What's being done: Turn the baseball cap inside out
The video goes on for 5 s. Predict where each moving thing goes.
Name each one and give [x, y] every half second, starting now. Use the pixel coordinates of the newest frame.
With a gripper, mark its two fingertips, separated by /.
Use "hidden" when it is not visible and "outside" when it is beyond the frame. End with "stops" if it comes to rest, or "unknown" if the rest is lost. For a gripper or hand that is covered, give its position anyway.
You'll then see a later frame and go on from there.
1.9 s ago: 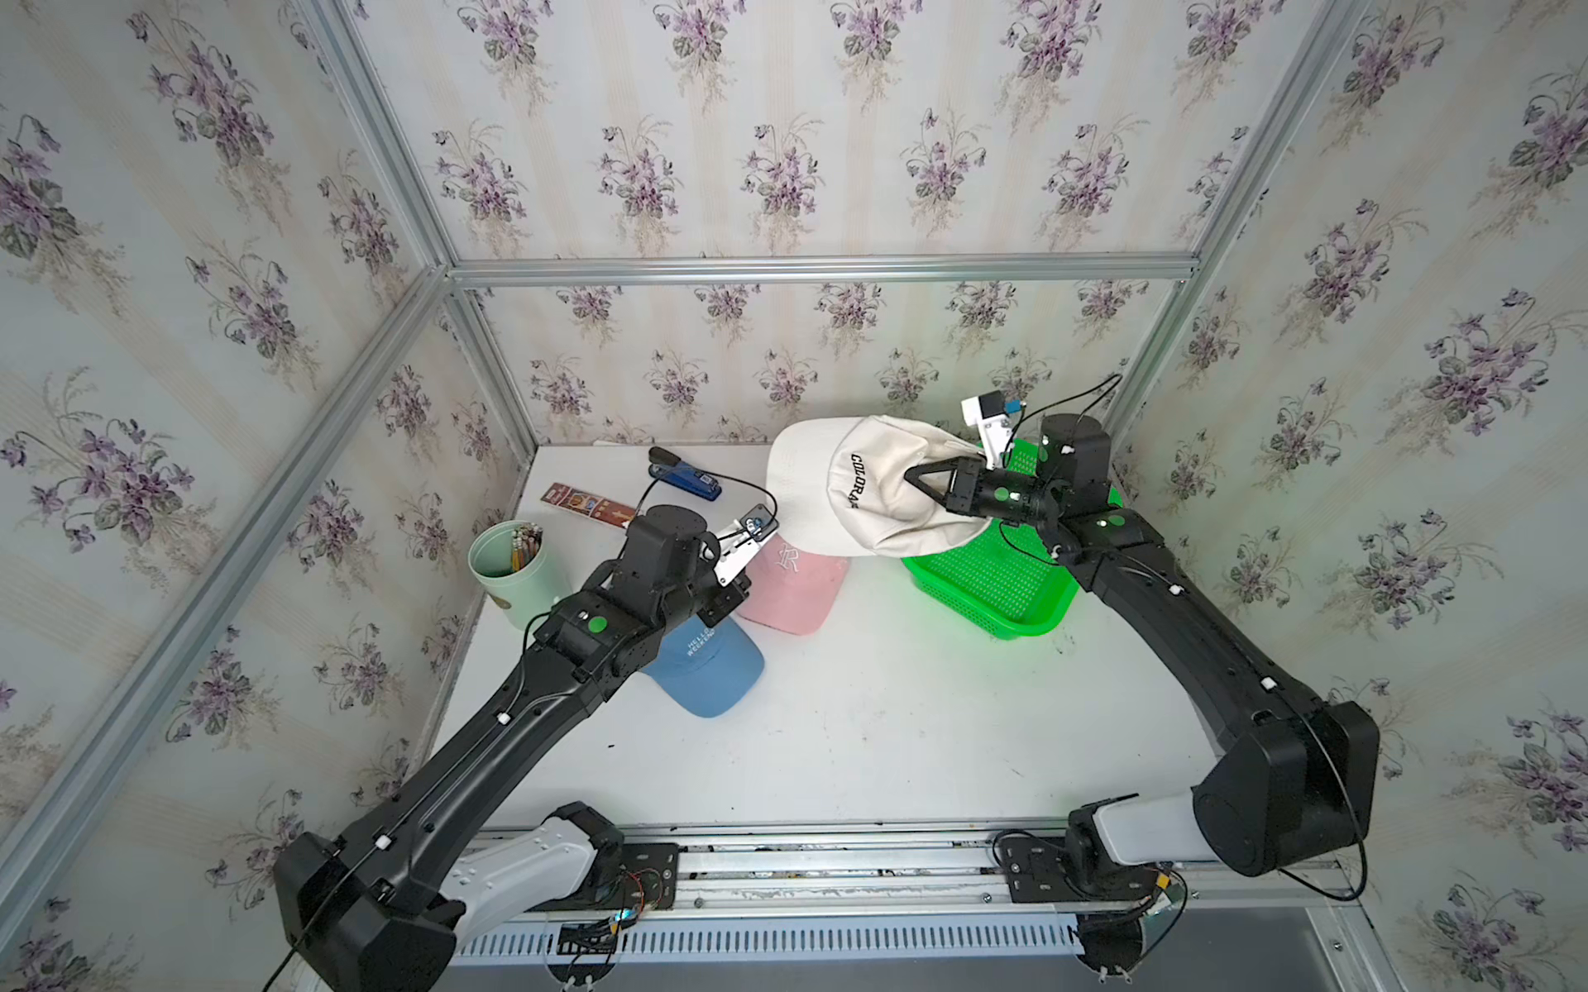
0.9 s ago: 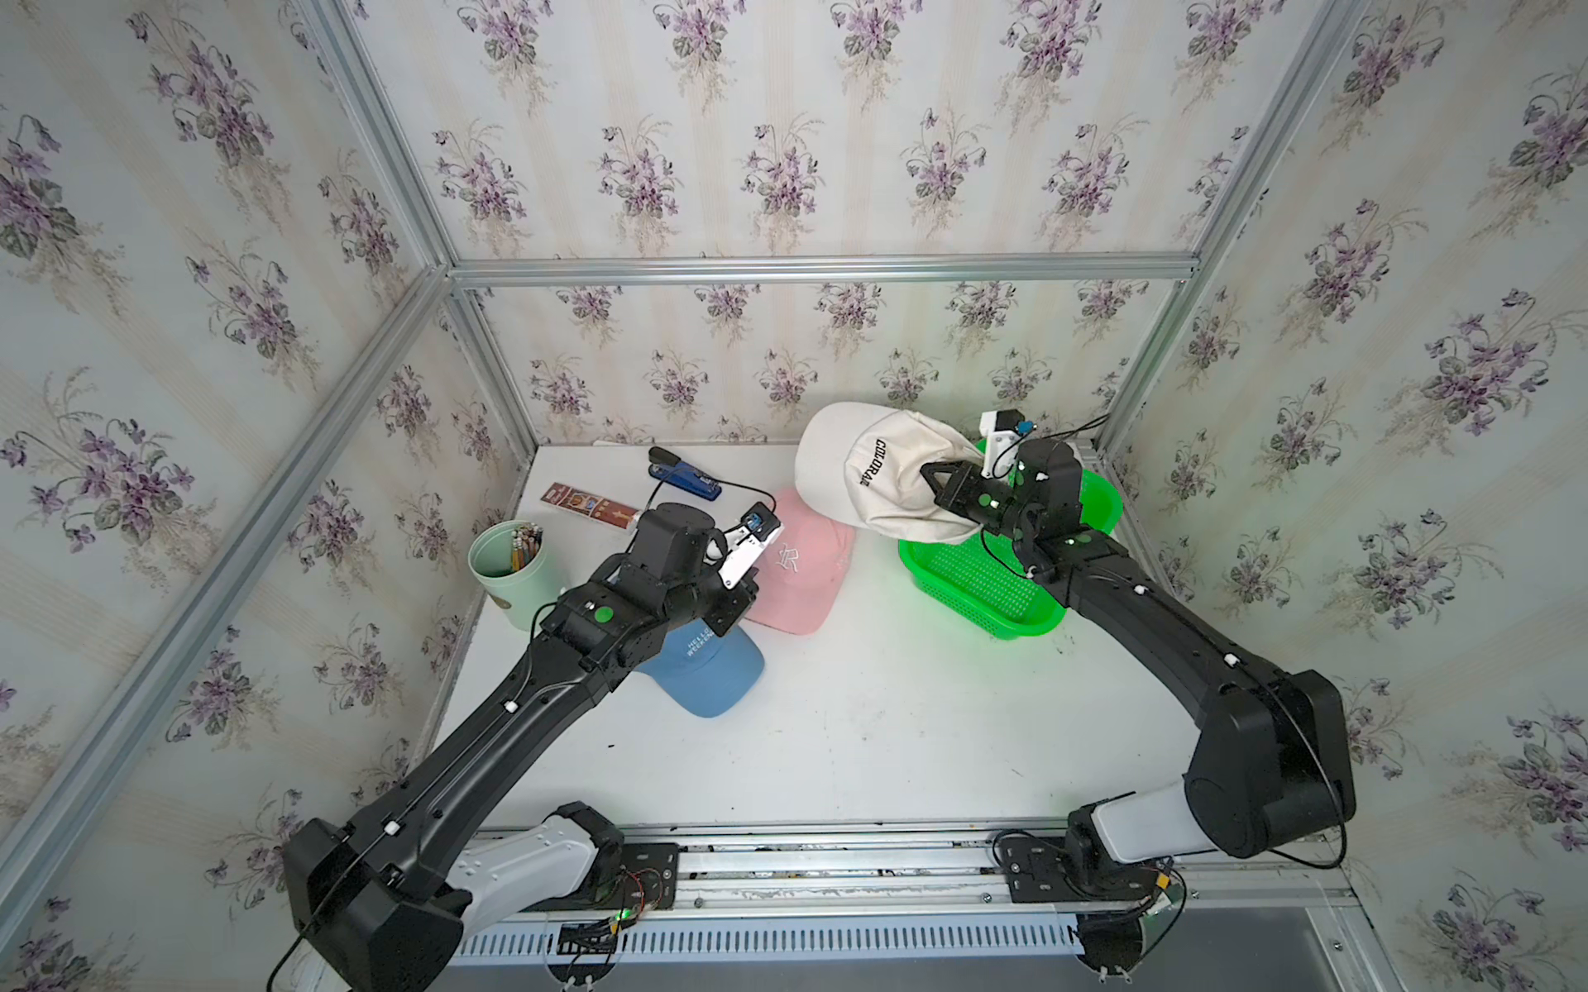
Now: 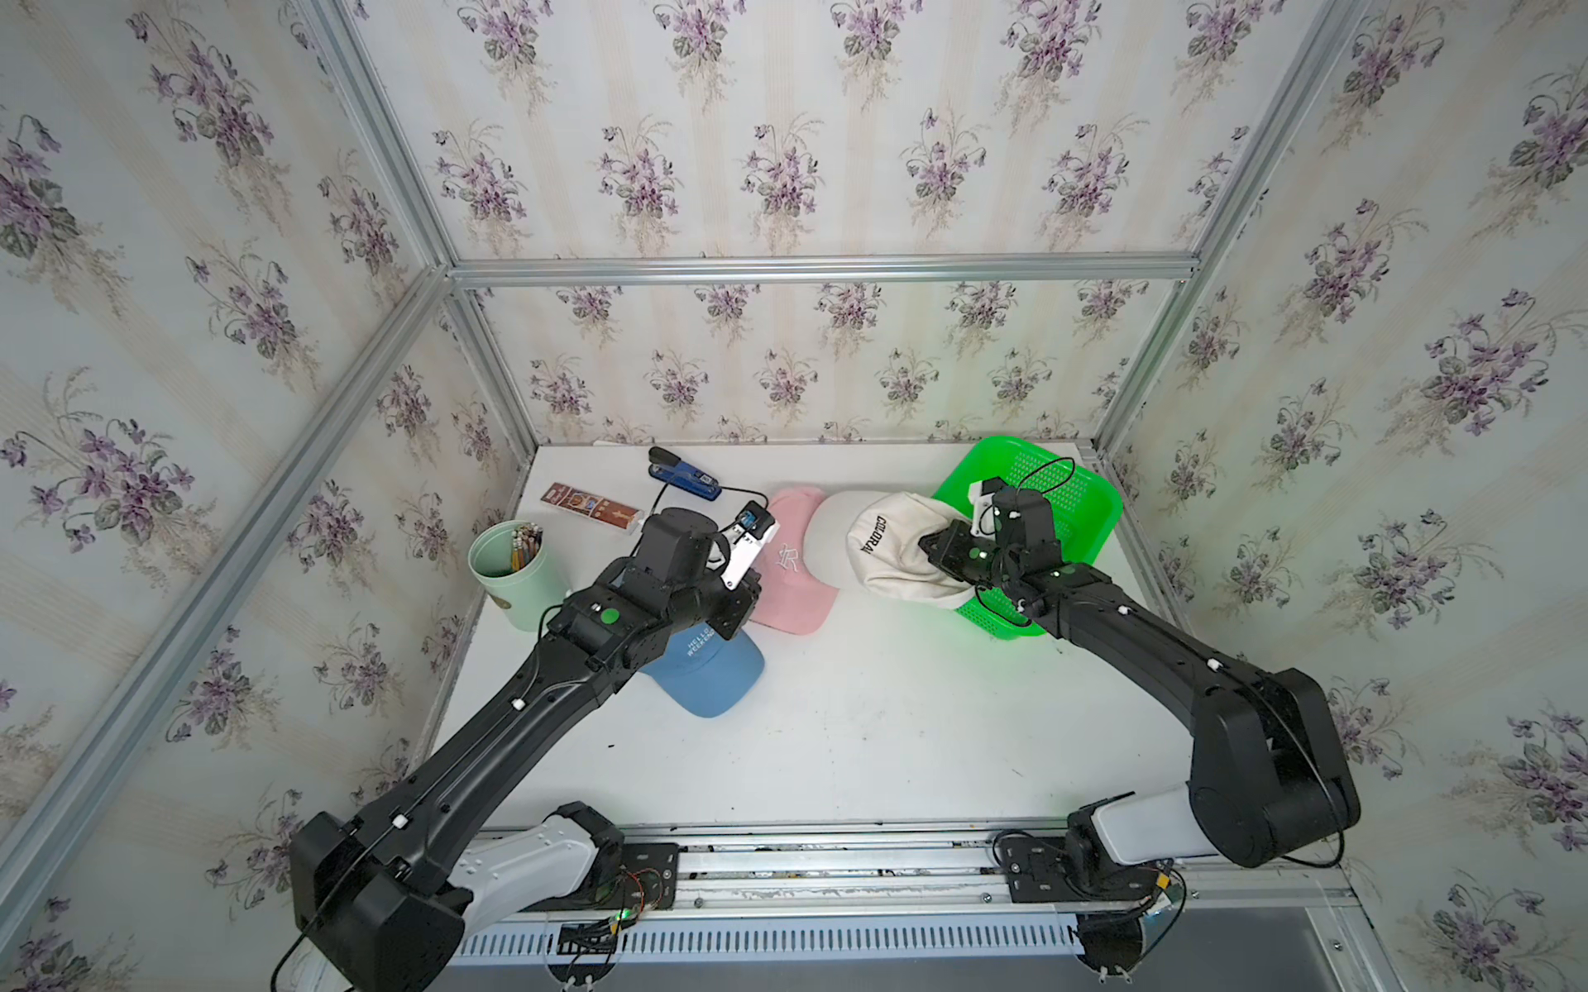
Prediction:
cream baseball cap: [888, 546] [896, 546] [901, 555] [907, 565] [915, 562] [922, 574] [919, 592] [918, 593] [914, 594] [907, 586] [891, 541]
robot's left gripper: [752, 573]/[758, 578] [750, 570]/[756, 575] [746, 565]/[752, 568] [728, 558]/[734, 561] [728, 556]/[734, 559] [738, 553]/[744, 555] [793, 546]/[812, 559] [741, 500]/[798, 530] [692, 463]/[757, 487] [722, 506]/[777, 526] [768, 545]/[820, 572]
robot's right gripper: [921, 542]/[922, 543] [908, 529]/[927, 535] [923, 535]/[949, 537] [919, 545]/[945, 547] [925, 528]/[951, 529] [902, 536]/[922, 539] [908, 499]/[930, 501] [947, 529]/[991, 526] [940, 554]/[980, 545] [934, 533]/[937, 533] [901, 493]/[903, 492]

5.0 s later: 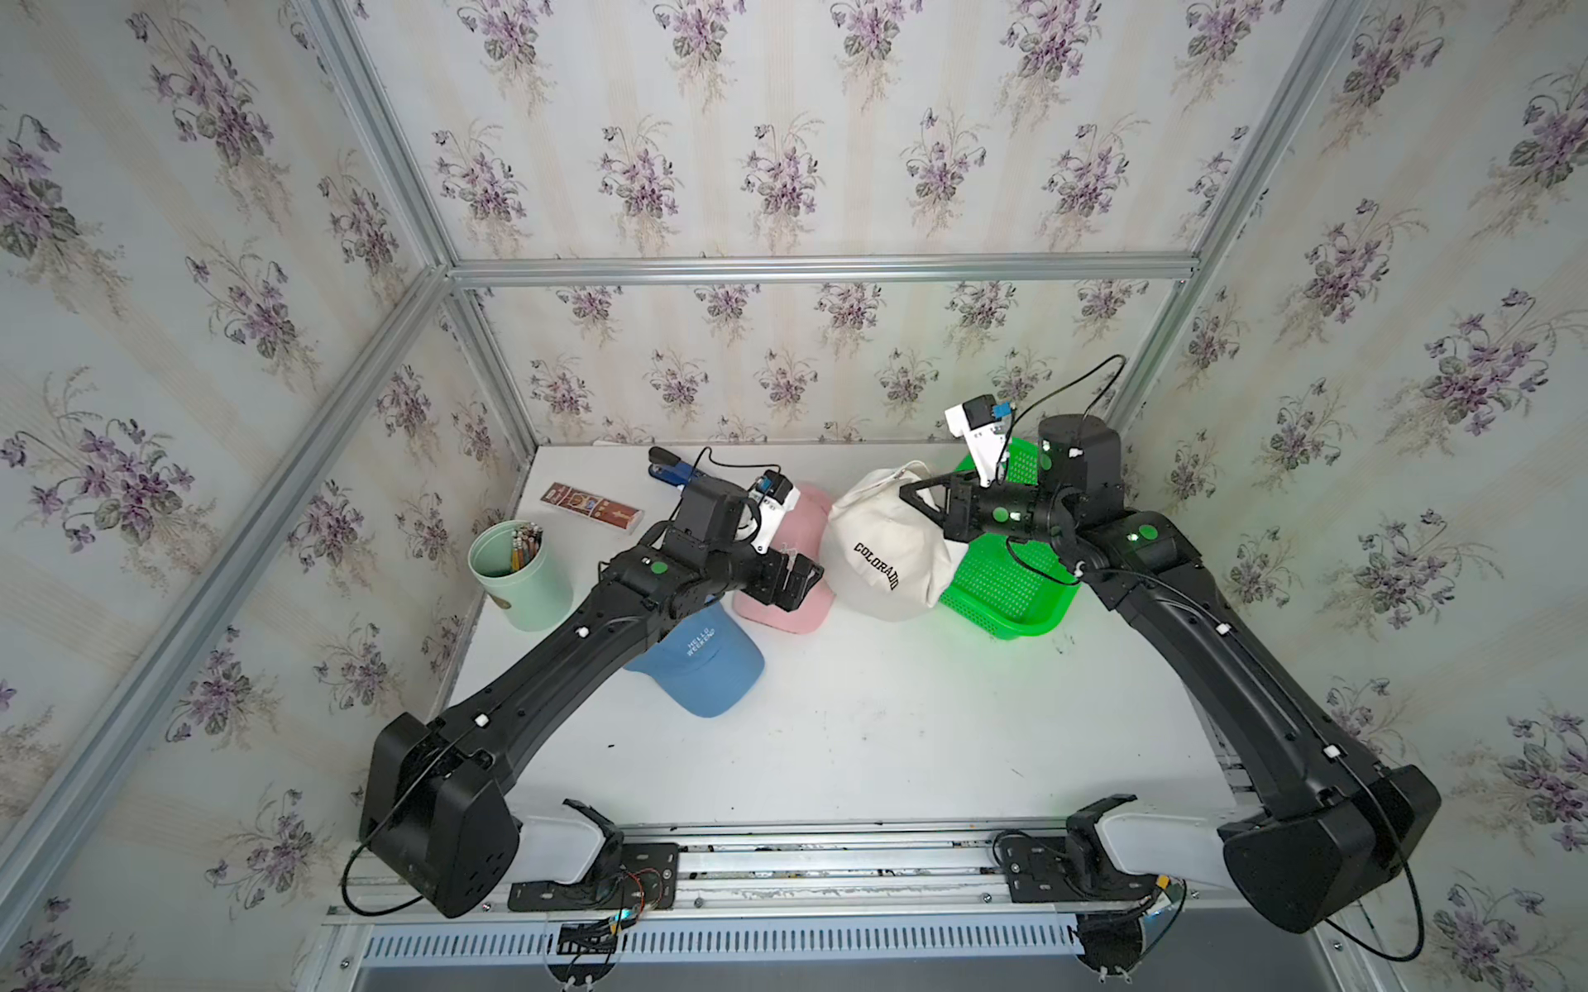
cream baseball cap: [891, 541] [880, 545] [861, 553] [855, 541] [849, 539] [847, 552] [850, 568] [854, 587] [855, 590] [851, 571] [843, 547]
robot's left gripper: [768, 545]/[820, 572] [792, 530]/[820, 590] [797, 531]/[821, 590] [819, 576]/[823, 588] [820, 578]/[821, 582] [818, 594]/[820, 596] [824, 604]/[827, 606] [828, 622]/[830, 625] [827, 626]/[828, 629] [817, 585]/[819, 586] [804, 558]/[807, 558]
robot's right gripper: [901, 493]/[903, 492] [888, 496]/[889, 495] [882, 497]/[883, 496] [876, 490]/[877, 489] [879, 464]/[895, 454] [904, 515]/[930, 497] [876, 531]/[903, 505] [860, 530]/[883, 496] [861, 548]/[870, 514] [869, 561]/[871, 555] [879, 543]/[881, 538]

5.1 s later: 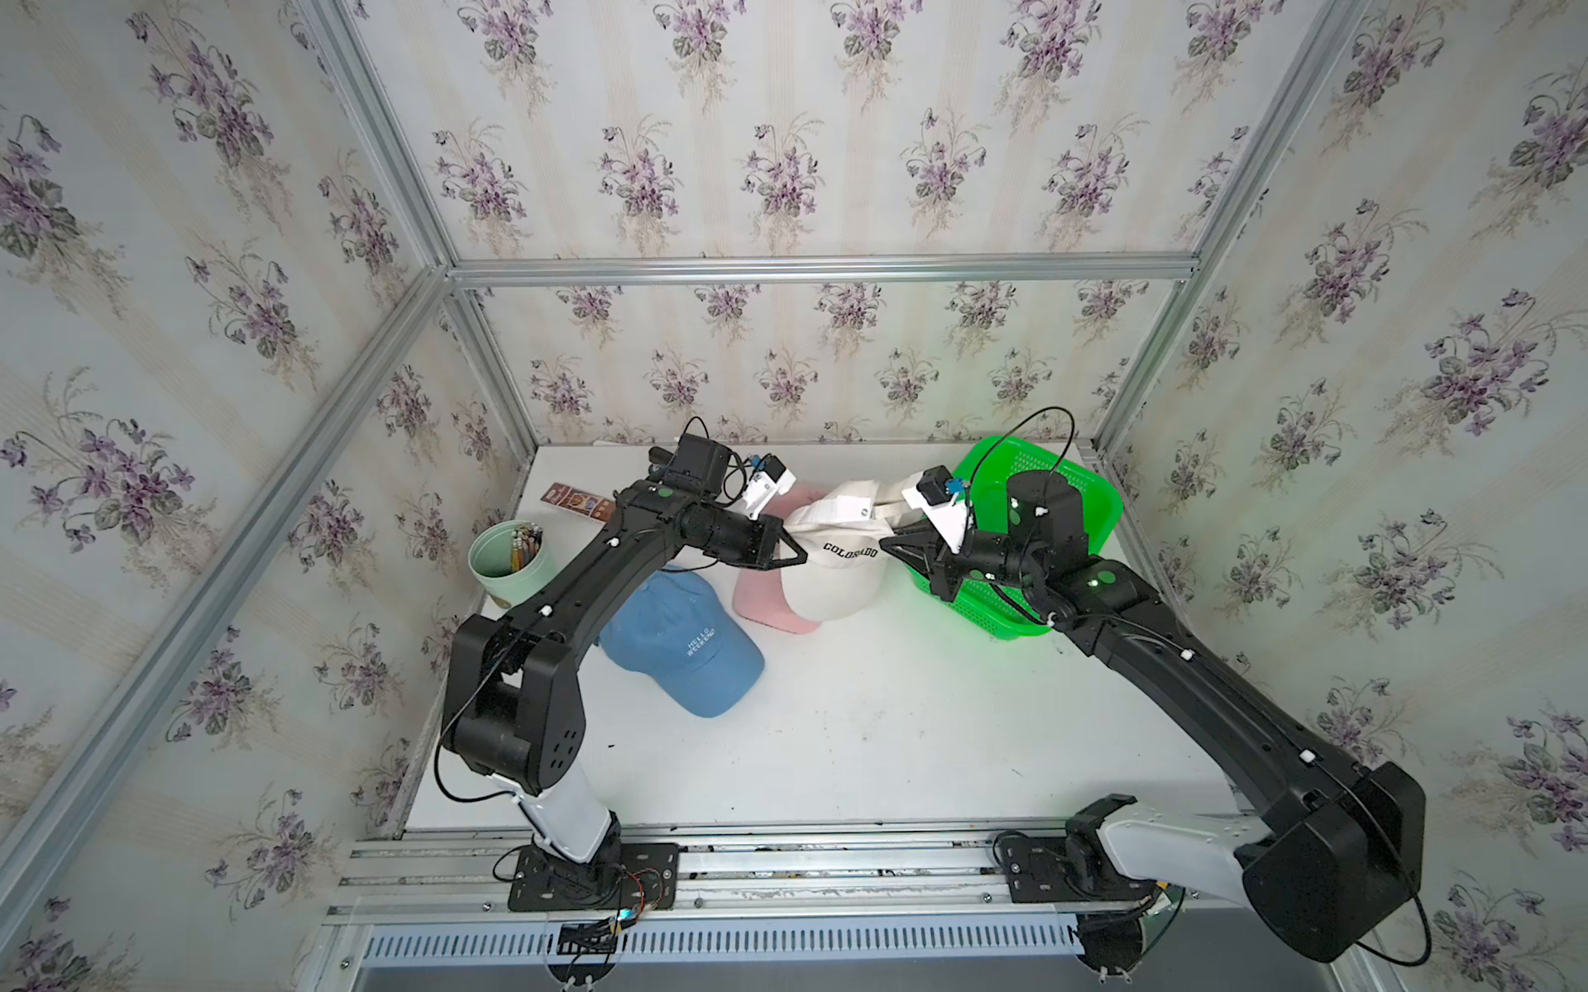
cream baseball cap: [839, 546] [839, 546] [821, 533] [813, 544] [835, 583] [829, 583] [822, 583] [839, 600] [847, 613] stops
robot's left gripper: [801, 557]/[804, 557] [789, 558]/[792, 559] [787, 559]/[791, 560] [790, 575]/[793, 577] [804, 595]/[807, 599] [806, 598]/[809, 602] [804, 597]/[807, 601] [799, 626]/[803, 635] [797, 617]/[800, 627] [785, 605]/[804, 647] [797, 589]/[820, 639]
robot's right gripper: [883, 543]/[886, 538] [894, 548]/[896, 544] [895, 534]/[913, 518] [890, 536]/[916, 509] [878, 543]/[900, 509] [866, 546]/[885, 509] [864, 562]/[880, 524] [872, 538]/[883, 511] [869, 586]/[869, 583] [879, 568]/[880, 564] [881, 580]/[882, 575]

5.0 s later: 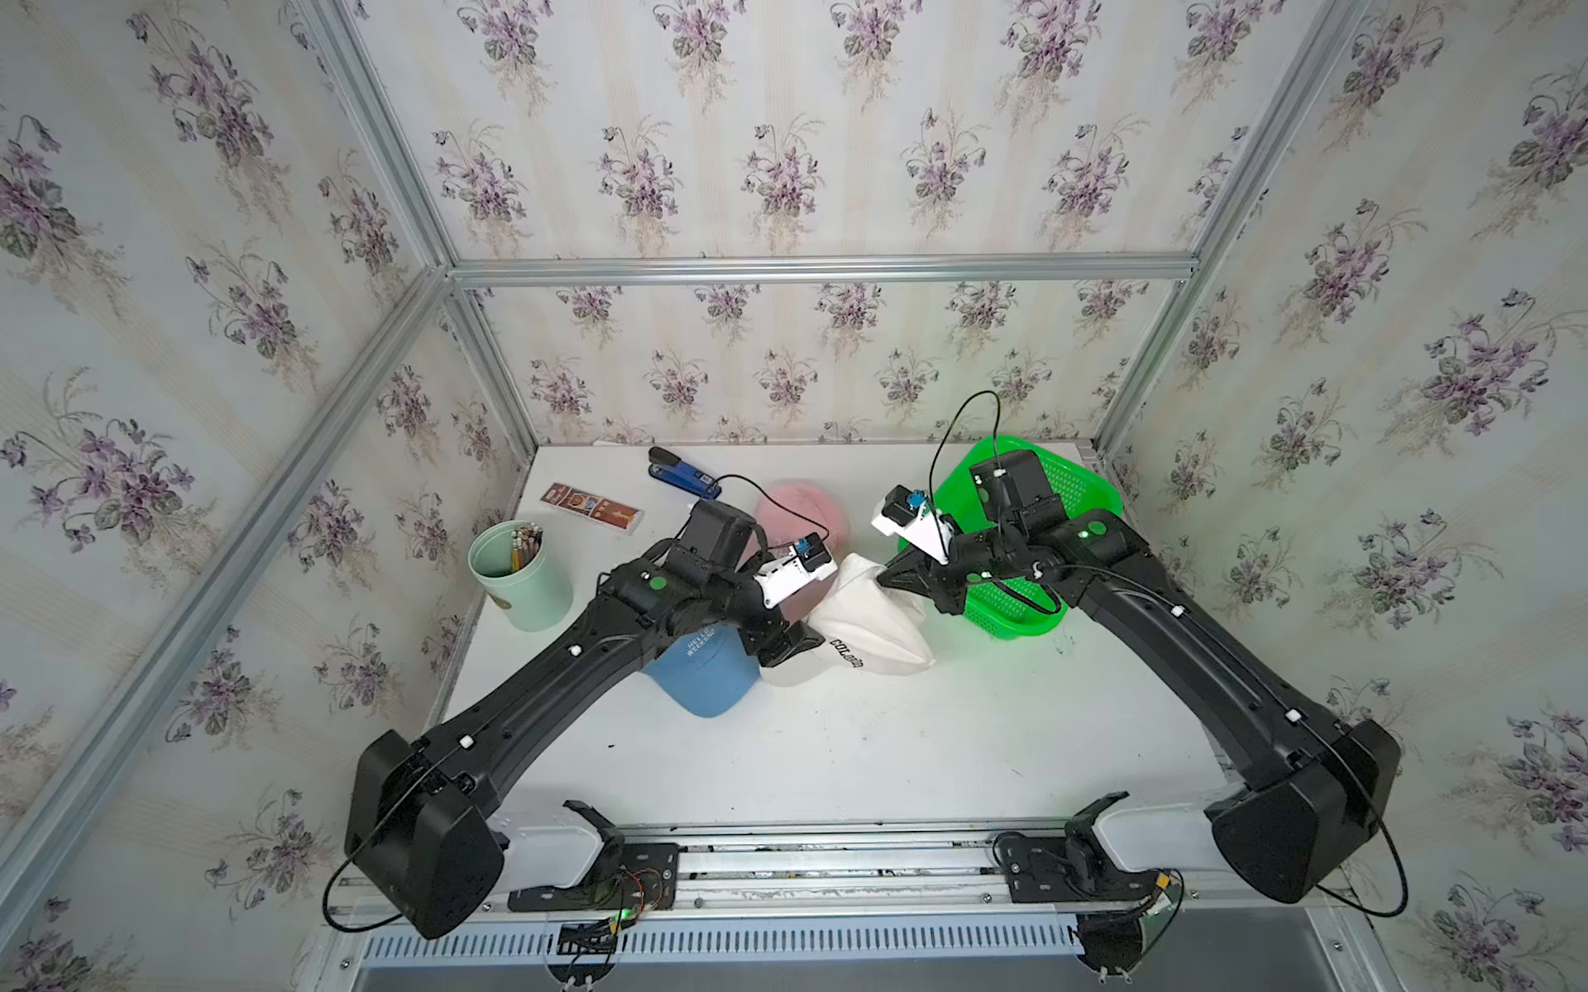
cream baseball cap: [849, 620] [861, 598] [880, 618] [891, 621] [869, 543] [819, 477] [790, 467] [783, 477] [786, 499] [801, 520] [821, 511]
robot's left gripper: [799, 591]/[821, 641] [804, 606]/[822, 648] [835, 648]/[835, 649] [851, 657]/[851, 661] [835, 554]/[837, 556] [800, 487]/[803, 486] [792, 488]/[795, 485] [783, 488]/[785, 485] [796, 489]/[798, 486] [799, 489]/[822, 467] [796, 471]/[837, 474]
robot's right gripper: [881, 580]/[882, 575] [881, 565]/[882, 560] [890, 549]/[892, 545] [890, 542]/[894, 527] [953, 475]/[975, 468] [916, 496]/[946, 480] [833, 552]/[864, 520] [825, 555]/[858, 520] [815, 534]/[832, 516] [833, 523]/[836, 520] [872, 510]/[875, 508]

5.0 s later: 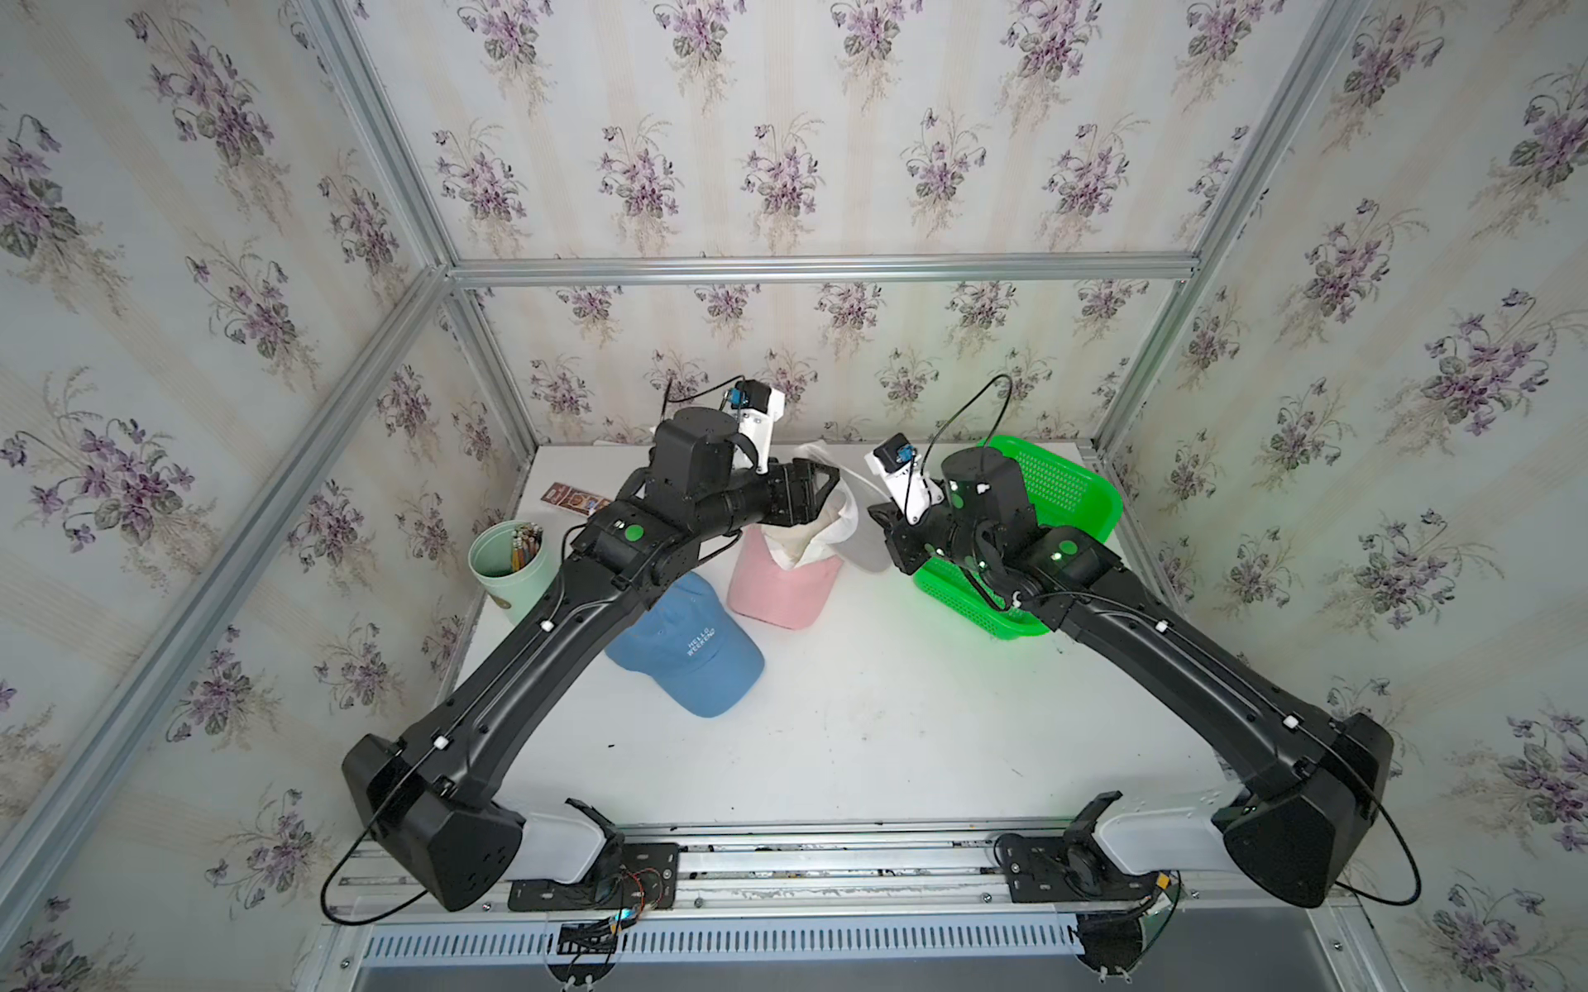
cream baseball cap: [821, 511] [840, 500] [847, 504] [854, 508] [861, 510] [865, 503] [862, 539] [849, 584] [838, 599] [836, 606] [839, 587]
robot's left gripper: [796, 471]/[837, 474] [780, 527]/[806, 544] [782, 520]/[809, 534] [793, 502]/[820, 515] [802, 516]/[828, 527] [792, 505]/[827, 516] [766, 494]/[814, 520] [735, 493]/[768, 552] [771, 516]/[780, 581] [801, 554]/[801, 600] [792, 581]/[793, 588]
robot's right gripper: [872, 510]/[875, 508] [895, 503]/[898, 502] [898, 507]/[901, 505] [900, 515]/[902, 513] [898, 516]/[900, 514] [907, 513]/[910, 512] [923, 522]/[925, 520] [919, 579]/[920, 575] [918, 586]/[917, 581] [918, 593]/[917, 588] [911, 564]/[911, 560]

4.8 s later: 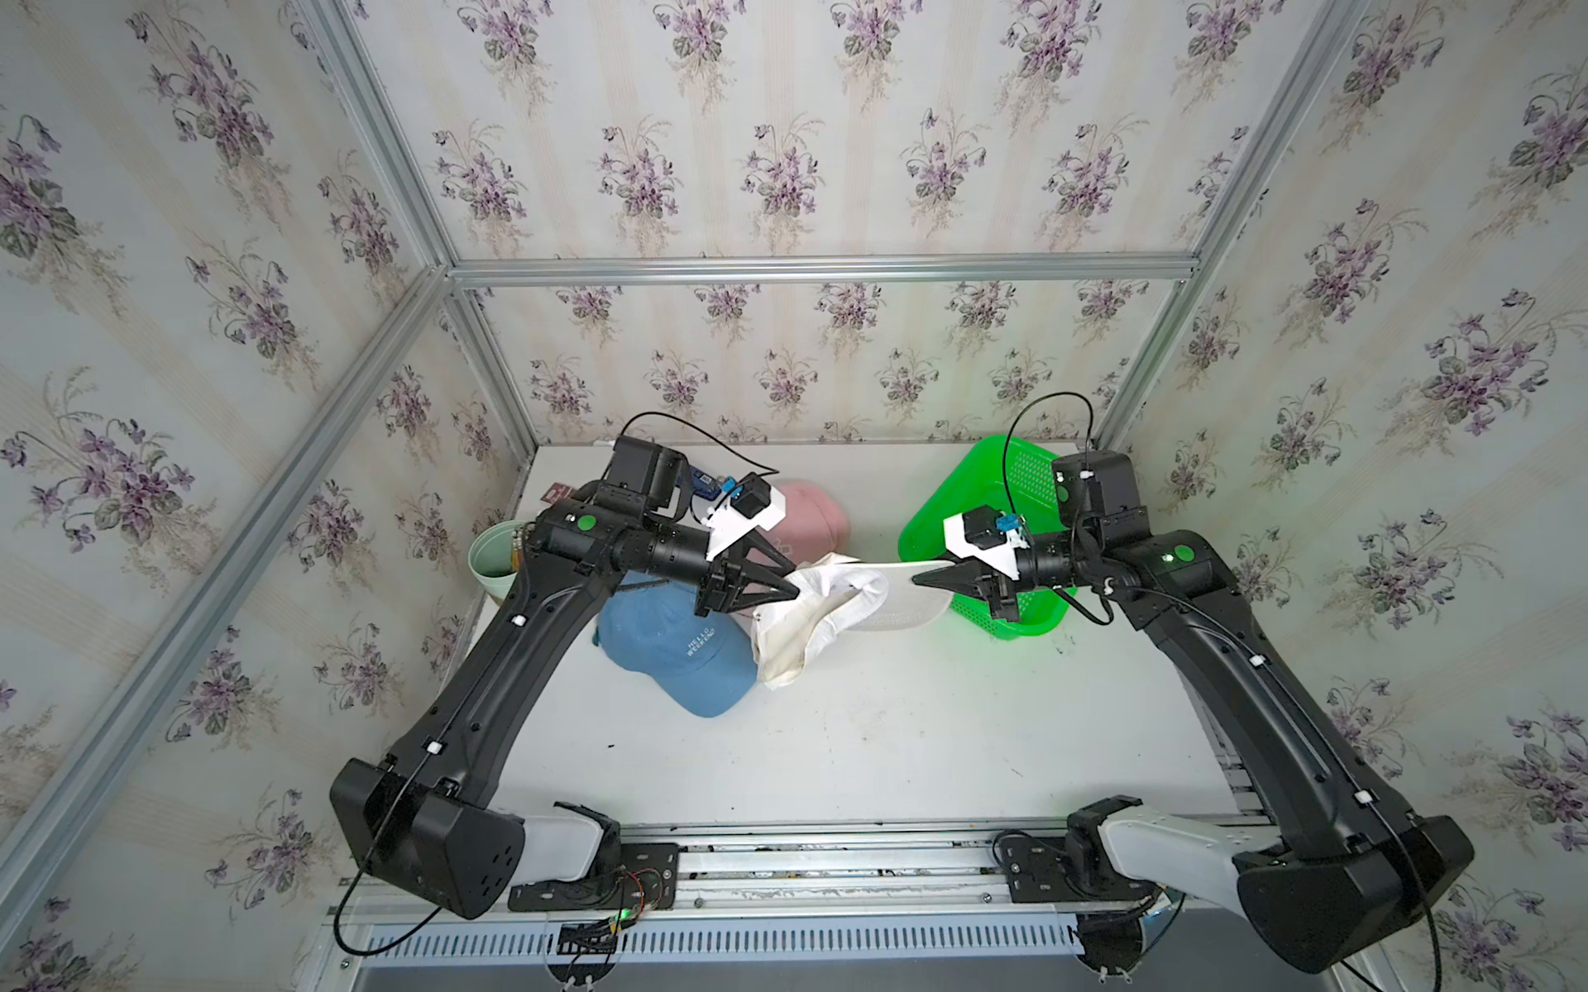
cream baseball cap: [836, 610] [844, 553] [841, 528] [838, 516] [845, 495] [844, 482] [844, 485] [857, 479] [854, 562] [856, 593] [857, 595]
robot's left gripper: [797, 572]/[797, 593] [775, 547]/[776, 549] [770, 490]/[772, 492] [770, 449]/[772, 450] [734, 467]/[759, 479] [793, 492]/[818, 505] [783, 467]/[813, 476] [794, 455]/[827, 466] [740, 478]/[787, 519] [753, 521]/[780, 579] [758, 542]/[775, 593]
robot's right gripper: [914, 578]/[914, 573] [910, 540]/[911, 536] [899, 522]/[901, 520] [889, 517]/[892, 516] [901, 486]/[904, 486] [890, 492]/[893, 491] [886, 500]/[888, 499] [901, 492]/[904, 491] [909, 559]/[911, 556] [920, 585]/[921, 581] [925, 582]/[925, 577]

